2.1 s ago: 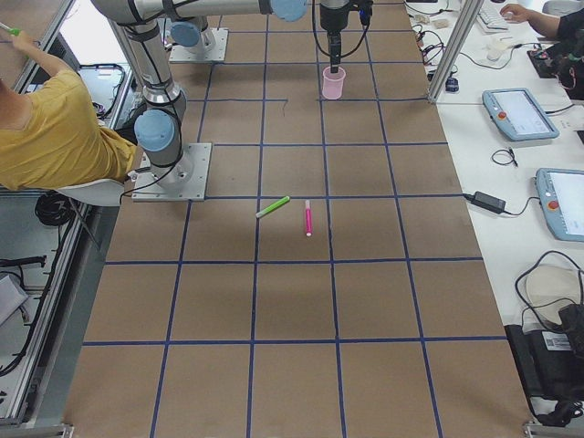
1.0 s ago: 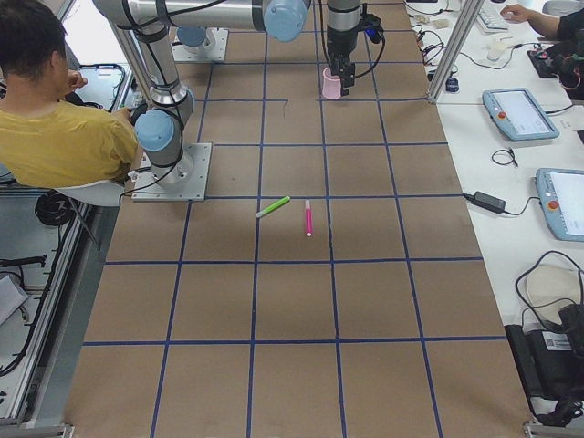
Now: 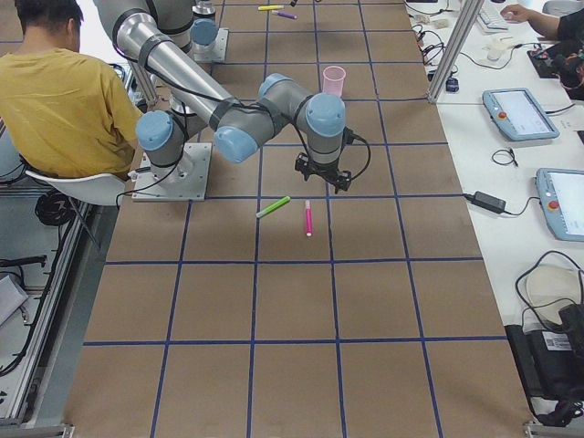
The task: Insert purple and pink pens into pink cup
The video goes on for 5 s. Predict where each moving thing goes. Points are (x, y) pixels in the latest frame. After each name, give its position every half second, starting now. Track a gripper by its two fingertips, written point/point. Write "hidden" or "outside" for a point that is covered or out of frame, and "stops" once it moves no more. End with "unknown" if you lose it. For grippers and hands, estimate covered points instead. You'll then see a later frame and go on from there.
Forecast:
pink pen: (308, 218) (308, 218) (308, 218) hidden hidden hidden hidden hidden hidden (332, 117) (333, 92)
purple pen: (285, 15) (285, 15) (285, 15) (285, 15) (285, 15) (285, 15) (287, 12) (291, 8) (293, 4) (294, 3) hidden
left gripper: (333, 193)/(310, 184) (325, 204)/(304, 201) (319, 214)/(300, 214) (318, 219)/(298, 219) (317, 220)/(299, 220) (313, 220)/(303, 220) (313, 212)/(308, 212) (319, 198)/(313, 198) (329, 157)/(323, 157) (335, 115)/(330, 115) (337, 90)/(331, 90)
right gripper: (292, 6)/(294, 3) (291, 13)/(293, 9) (290, 18)/(292, 13) (288, 19)/(290, 14) (288, 18)/(290, 14) (290, 17)/(291, 14) (294, 14)/(294, 11) (298, 11)/(299, 7) (301, 7)/(302, 4) (302, 5)/(303, 2) outside

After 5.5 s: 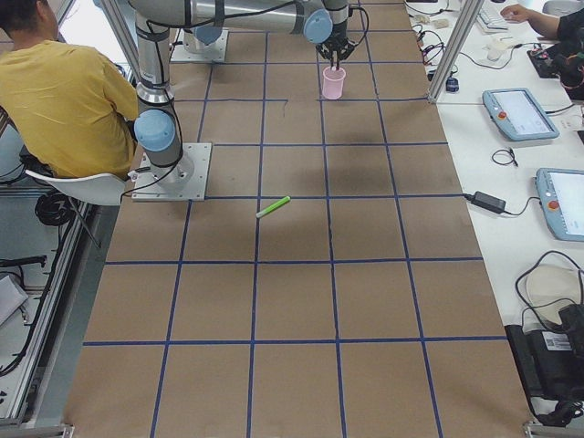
pink pen: (334, 68) (334, 71) (334, 75) (333, 81) stops
purple pen: hidden hidden hidden hidden hidden hidden hidden hidden (348, 51) (342, 57) (338, 66)
left gripper: (338, 66)/(332, 66) (338, 67)/(332, 67) (338, 67)/(331, 67) (342, 68)/(327, 68) (344, 72)/(326, 69) (345, 78)/(326, 71) (345, 81)/(327, 72) (341, 77)/(330, 69) (337, 73)/(333, 66) (332, 73)/(331, 67) (328, 75)/(329, 68)

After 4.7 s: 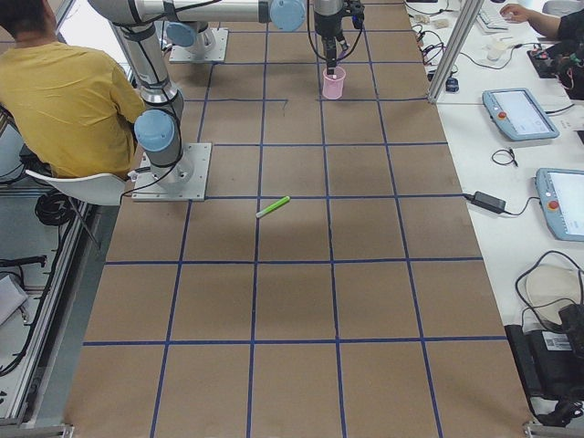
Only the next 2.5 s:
purple pen: (339, 59) (338, 69) (336, 78) stops

